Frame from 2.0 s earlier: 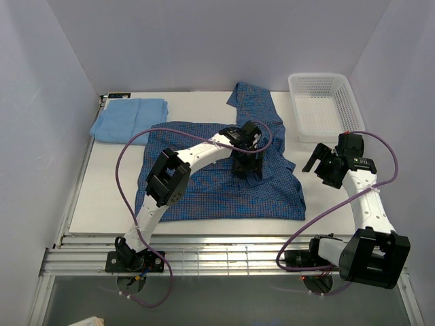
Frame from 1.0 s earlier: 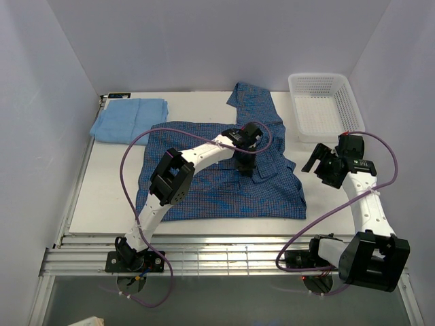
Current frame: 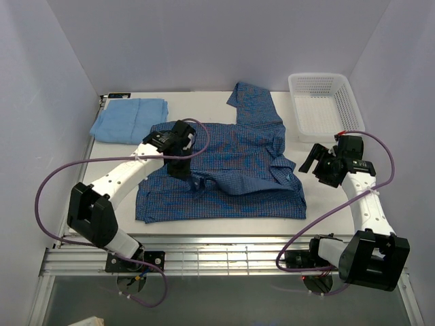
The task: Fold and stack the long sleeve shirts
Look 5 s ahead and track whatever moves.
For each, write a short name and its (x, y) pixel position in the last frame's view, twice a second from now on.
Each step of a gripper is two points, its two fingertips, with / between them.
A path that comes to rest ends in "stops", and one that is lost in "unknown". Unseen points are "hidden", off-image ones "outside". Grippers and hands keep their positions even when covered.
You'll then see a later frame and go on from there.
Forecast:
robot's left gripper: (186, 179)/(186, 179) (170, 179)/(170, 179) (171, 167)/(171, 167) (166, 181)/(166, 181) (155, 159)/(176, 157) (156, 193)/(174, 179) (168, 194)/(178, 183) (160, 183)/(160, 183) (142, 201)/(142, 201) (130, 216)/(152, 206) (148, 185)/(167, 173)
robot's right gripper: (300, 170)/(319, 179) (299, 172)/(317, 182) (296, 172)/(316, 179) (295, 174)/(315, 180) (296, 174)/(316, 180) (285, 175)/(305, 180) (283, 178)/(303, 181) (286, 177)/(306, 180) (285, 178)/(306, 181) (287, 188)/(309, 191) (293, 202)/(310, 206)

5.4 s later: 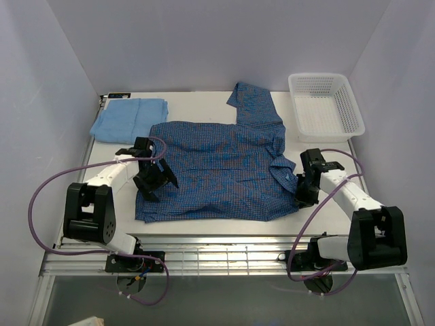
dark blue plaid shirt: (224, 164) (224, 162) (221, 162) (220, 162) (220, 162) (223, 163) (224, 163) (224, 168) (224, 174) stops
robot's left gripper: (159, 200)/(177, 187) (157, 205)/(175, 192) (153, 207)/(171, 194) (154, 202)/(172, 190) (154, 202)/(172, 190) (150, 207)/(169, 194) (153, 187)/(172, 175) (159, 205)/(177, 192) (153, 178)/(171, 165) (145, 133)/(164, 125) (145, 135)/(163, 129)
robot's right gripper: (296, 205)/(300, 207) (302, 198)/(302, 198) (306, 194)/(308, 195) (258, 169)/(278, 166) (242, 171)/(261, 167) (295, 169)/(316, 171) (269, 166)/(290, 165) (268, 196)/(288, 195) (265, 172)/(286, 170) (251, 102)/(271, 98) (251, 106)/(268, 100)

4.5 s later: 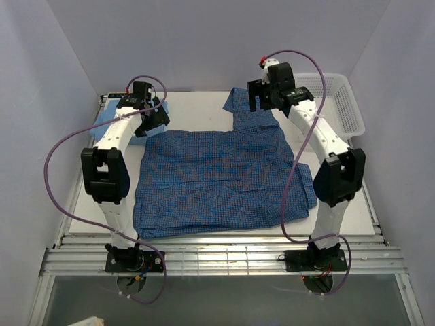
dark blue plaid shirt: (224, 174) (224, 174) (224, 174) (224, 174) (224, 174) (224, 174) (224, 174) (225, 174) (225, 180) (225, 190) (225, 193)
robot's left gripper: (146, 134)/(164, 125) (145, 135)/(163, 129) (152, 134)/(162, 132) (158, 137)/(158, 137) (162, 135)/(162, 135) (164, 137)/(164, 137) (164, 136)/(164, 136) (163, 143)/(163, 143) (160, 153)/(160, 153) (159, 173)/(159, 173) (156, 175)/(156, 175)
robot's right gripper: (251, 106)/(272, 102) (252, 104)/(269, 99) (250, 107)/(267, 102) (256, 105)/(273, 101) (251, 107)/(268, 104) (253, 115)/(270, 116) (255, 118)/(256, 118) (260, 109)/(260, 109) (276, 124)/(276, 124) (285, 151)/(285, 151) (287, 169)/(287, 169)

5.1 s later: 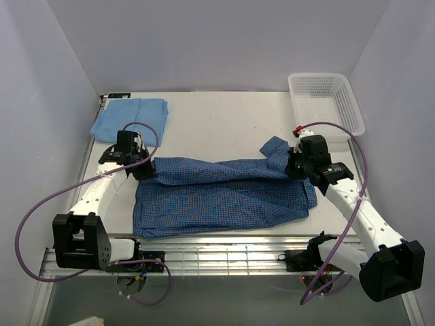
dark blue plaid shirt: (225, 194) (225, 194) (225, 195) (225, 195) (220, 194) (213, 193) (212, 192) (212, 192) (211, 191) (211, 194) (211, 195)
robot's left gripper: (156, 175)/(156, 175) (144, 195)/(163, 185) (152, 175)/(171, 164) (156, 182)/(172, 171) (164, 175)/(164, 175) (142, 169)/(142, 169) (146, 163)/(146, 163) (144, 161)/(144, 161) (140, 156)/(140, 156) (131, 176)/(132, 176) (131, 193)/(150, 179)
robot's right gripper: (286, 171)/(286, 171) (280, 201)/(283, 201) (281, 184)/(301, 185) (272, 179)/(292, 180) (271, 178)/(291, 179) (271, 178)/(291, 179) (264, 184)/(284, 184) (264, 195)/(285, 195) (273, 170)/(274, 170) (290, 175)/(290, 175) (280, 194)/(297, 193)

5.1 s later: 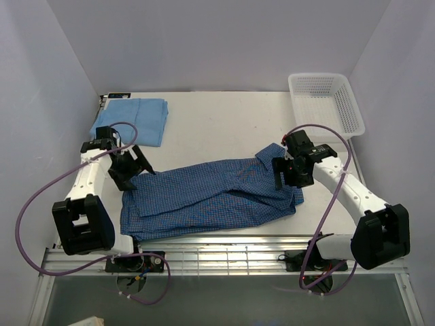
dark blue plaid shirt: (211, 195) (212, 192) (214, 185) (214, 180) (214, 180) (214, 180) (214, 178) (212, 180) stops
robot's left gripper: (138, 188)/(155, 174) (161, 194)/(177, 181) (166, 175)/(181, 162) (158, 155)/(175, 146) (156, 159)/(174, 150) (155, 159)/(173, 149) (145, 158)/(162, 147) (128, 160)/(145, 147) (130, 163)/(147, 149) (158, 172)/(171, 158) (172, 180)/(186, 165)
robot's right gripper: (277, 189)/(297, 187) (254, 188)/(273, 185) (257, 180)/(275, 177) (260, 136)/(281, 130) (264, 146)/(282, 140) (266, 145)/(267, 145) (217, 129)/(218, 128) (168, 147)/(168, 146) (164, 182)/(169, 170) (205, 166)/(220, 154) (234, 164)/(252, 158)

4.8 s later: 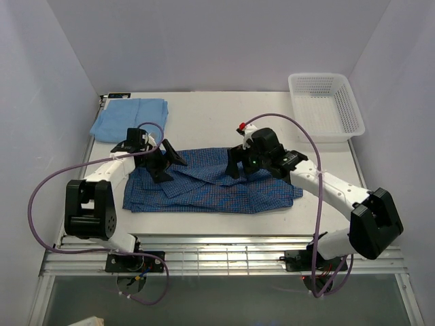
robot's left gripper: (173, 178)/(186, 164) (179, 179)/(190, 167) (189, 160)/(189, 160) (184, 138)/(184, 138) (167, 194)/(175, 188) (151, 177)/(168, 165) (151, 171)/(169, 164) (154, 170)/(169, 165) (159, 163)/(159, 163) (145, 160)/(145, 160) (141, 167)/(160, 158)
robot's right gripper: (226, 170)/(244, 163) (240, 164)/(259, 159) (243, 166)/(261, 160) (244, 167)/(263, 162) (244, 176)/(262, 169) (244, 172)/(262, 166) (247, 171)/(266, 165) (248, 171)/(266, 165) (247, 172)/(265, 166) (246, 171)/(264, 165) (234, 150)/(252, 145)

